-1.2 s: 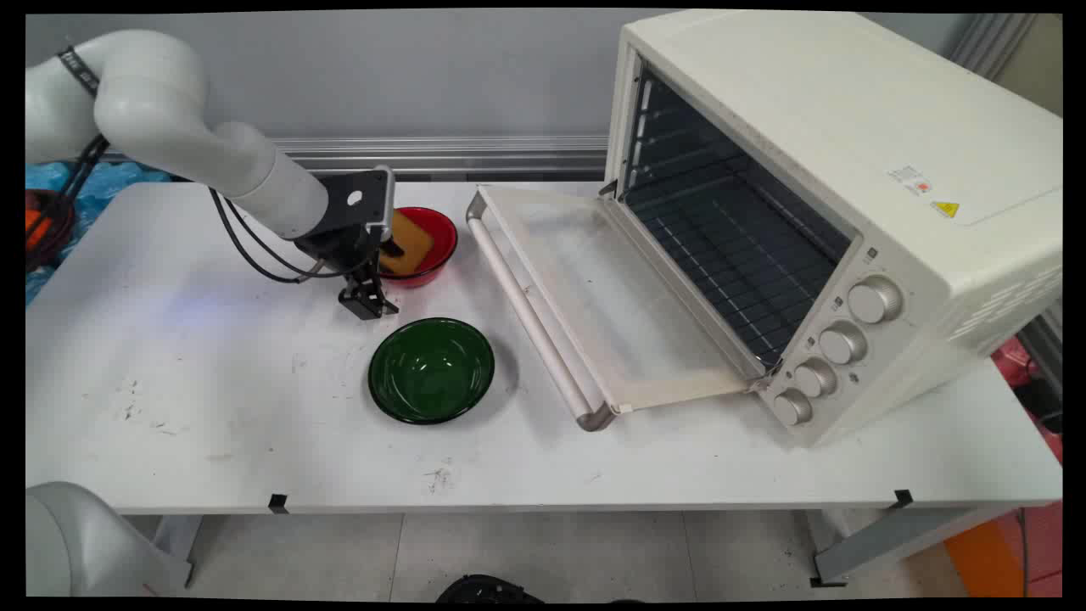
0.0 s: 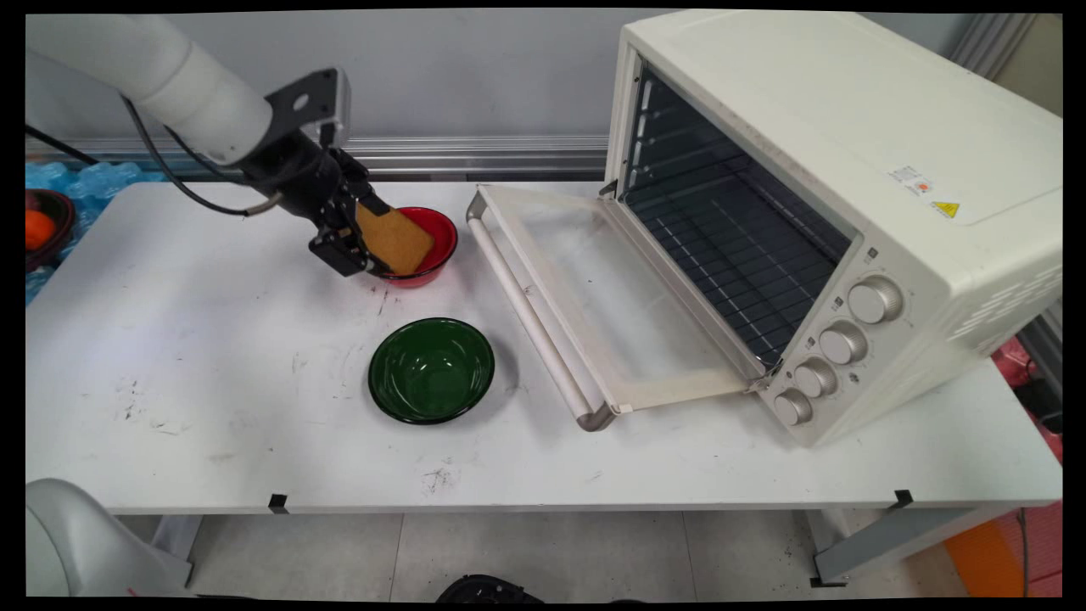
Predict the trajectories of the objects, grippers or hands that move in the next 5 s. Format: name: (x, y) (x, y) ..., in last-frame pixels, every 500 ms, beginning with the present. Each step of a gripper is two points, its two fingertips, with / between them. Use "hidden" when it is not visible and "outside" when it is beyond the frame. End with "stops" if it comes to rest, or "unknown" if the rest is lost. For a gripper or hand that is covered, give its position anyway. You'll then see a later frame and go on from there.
glass oven door with handle: (604, 297) (604, 297) (604, 297) (604, 297) (604, 297) (604, 297) (604, 297) (604, 297) (608, 293) (621, 279) (641, 261)
black robot gripper: (389, 273)/(387, 210) (392, 268)/(386, 209) (413, 272)/(404, 217) (448, 287)/(429, 236) (476, 312)/(459, 261) (492, 319)/(474, 270) (506, 322)/(487, 276) (516, 324)/(497, 280) (521, 316)/(504, 272) (536, 289)/(518, 247) (567, 251)/(546, 210)

